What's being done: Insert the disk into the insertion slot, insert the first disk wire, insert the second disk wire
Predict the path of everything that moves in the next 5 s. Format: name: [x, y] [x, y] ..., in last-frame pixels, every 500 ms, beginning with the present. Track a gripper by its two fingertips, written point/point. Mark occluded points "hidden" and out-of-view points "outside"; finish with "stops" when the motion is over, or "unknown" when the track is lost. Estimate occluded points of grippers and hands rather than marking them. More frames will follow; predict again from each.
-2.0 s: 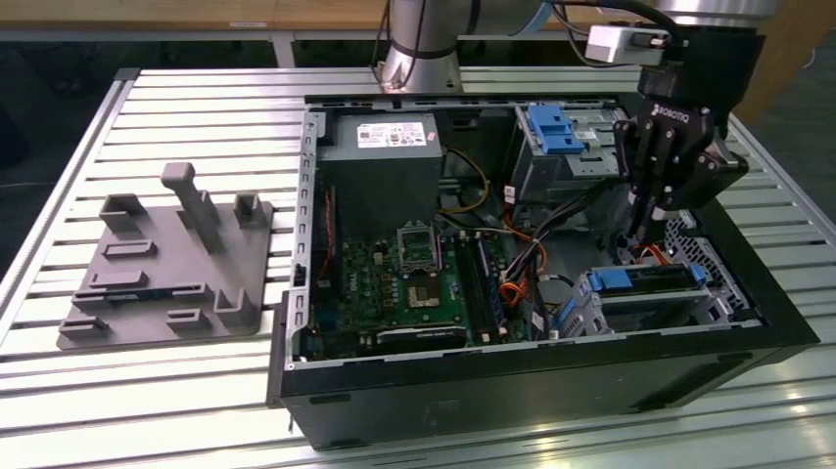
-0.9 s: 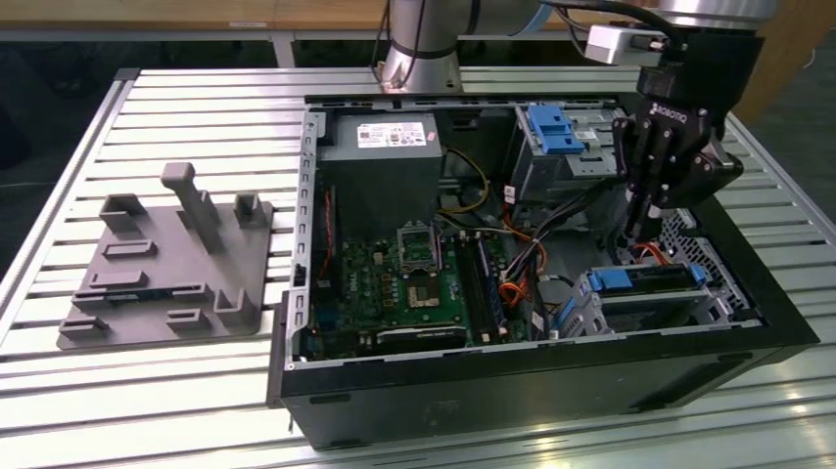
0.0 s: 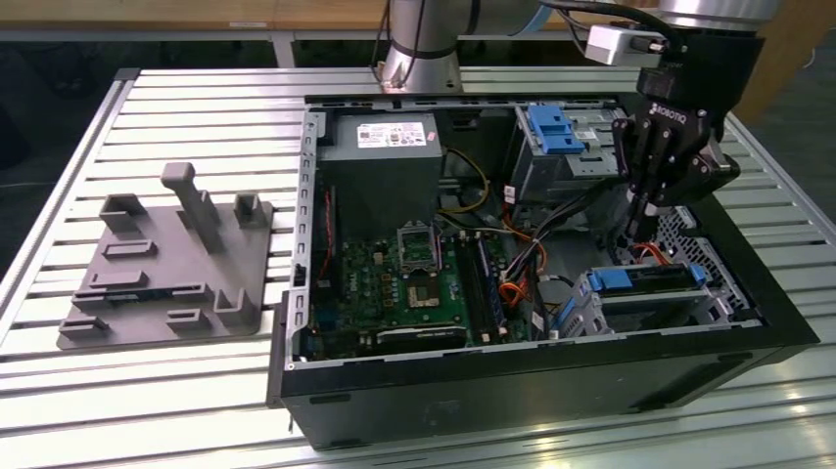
gripper: [633, 234]/[636, 236] [634, 234]/[637, 237] [638, 234]/[640, 236] [638, 236]/[641, 238] [639, 239]/[642, 241] [639, 241]/[642, 244] [641, 243]/[644, 246] [645, 247]/[648, 250] [642, 246]/[645, 249] stops

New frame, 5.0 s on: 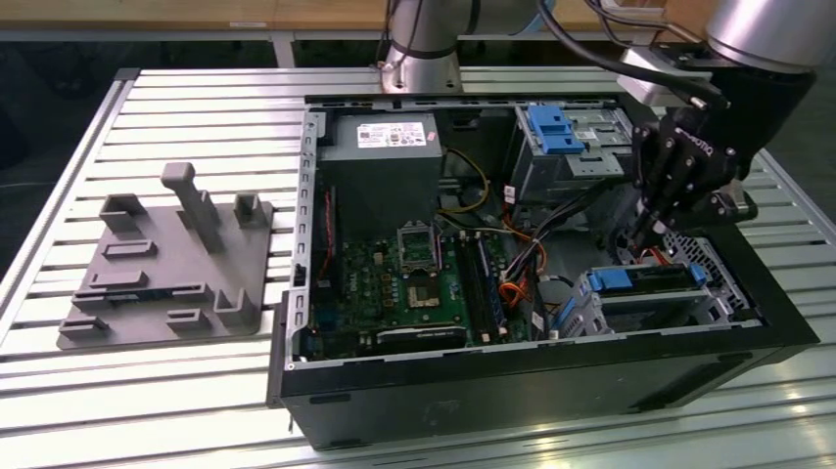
gripper: [639, 242]/[641, 246] [640, 245]/[642, 248] [641, 247]/[643, 250] [644, 253]/[647, 256] [647, 258]/[650, 262] [647, 259]/[649, 262] [647, 258]/[649, 262] [644, 254]/[647, 258] [644, 255]/[647, 259] [645, 256]/[648, 260] [648, 260]/[650, 264]

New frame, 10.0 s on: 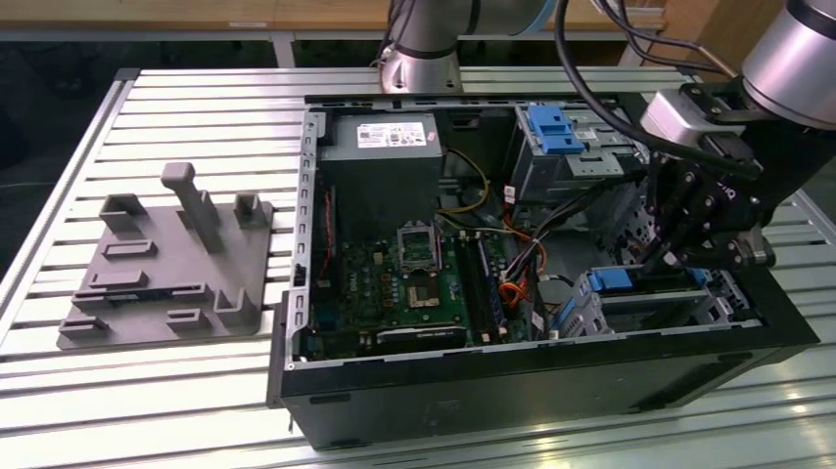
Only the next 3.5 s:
gripper: [648, 268]/[651, 272] [648, 268]/[650, 272] [647, 269]/[649, 273] [646, 271]/[649, 275] [645, 260]/[655, 277] [649, 246]/[666, 273] [660, 231]/[679, 258] [671, 219]/[691, 246]

